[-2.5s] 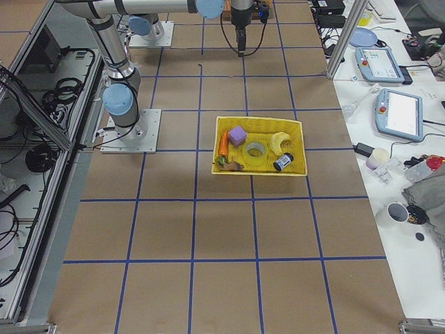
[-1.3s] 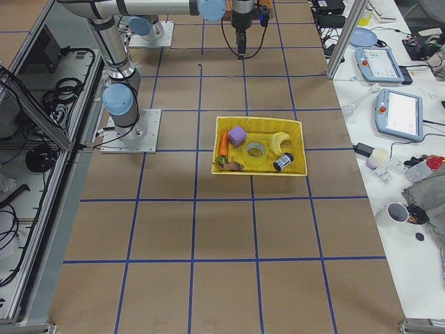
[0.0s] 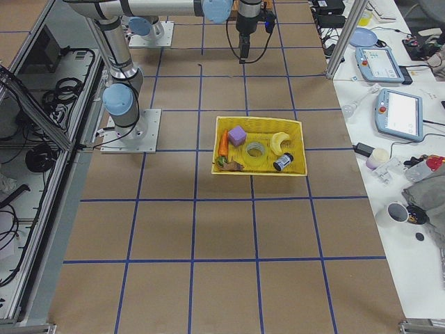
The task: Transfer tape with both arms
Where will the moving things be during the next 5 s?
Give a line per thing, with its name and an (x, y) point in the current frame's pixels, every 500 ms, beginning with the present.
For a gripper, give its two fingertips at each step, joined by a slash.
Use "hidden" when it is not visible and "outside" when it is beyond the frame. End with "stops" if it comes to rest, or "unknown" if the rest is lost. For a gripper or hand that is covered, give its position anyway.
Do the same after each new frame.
yellow tape roll: (255, 152) (255, 152) (255, 152) (255, 152) (255, 152) (255, 152) (257, 150) (259, 147) (262, 134) (268, 105) (274, 83)
robot's right gripper: (241, 49)/(242, 63) (241, 49)/(242, 63) (245, 62)/(251, 76) (255, 98)/(262, 115) (261, 129)/(273, 144) (261, 144)/(274, 158) (254, 151)/(263, 163) (257, 157)/(260, 160) (270, 144)/(273, 147) (280, 107)/(282, 110) (282, 86)/(284, 89)

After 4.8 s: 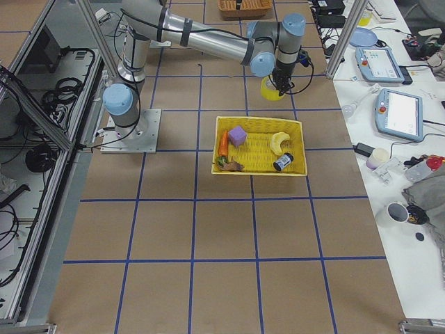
yellow tape roll: (272, 88) (277, 77) (280, 72) stops
robot's left gripper: (238, 1)/(238, 10) (238, 1)/(238, 9) (238, 1)/(238, 9) (238, 1)/(238, 9) (238, 1)/(238, 9) (242, 0)/(241, 9) (260, 4)/(260, 12) (277, 17)/(278, 23) (284, 36)/(285, 43) (287, 49)/(288, 56) (283, 60)/(283, 67)
robot's right gripper: (278, 92)/(281, 95) (285, 79)/(287, 82) (281, 71)/(282, 74) (282, 73)/(283, 75) (282, 73)/(283, 76) (278, 57)/(281, 68) (265, 52)/(268, 65) (245, 42)/(248, 56) (245, 37)/(248, 50) stops

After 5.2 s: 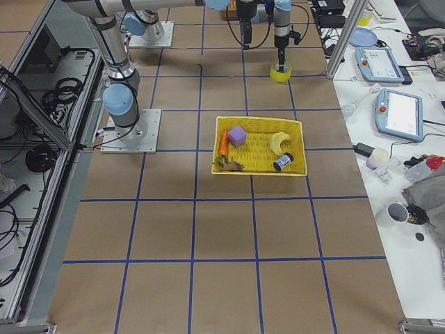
yellow tape roll: (281, 72) (277, 60) (273, 47) (266, 29) (256, 4) hidden hidden hidden hidden hidden hidden
robot's left gripper: (281, 62)/(282, 69) (277, 66)/(277, 68) (275, 56)/(275, 58) (267, 22)/(267, 24) outside outside outside/(244, 1) outside/(245, 1) outside outside/(251, 1) outside/(248, 6)

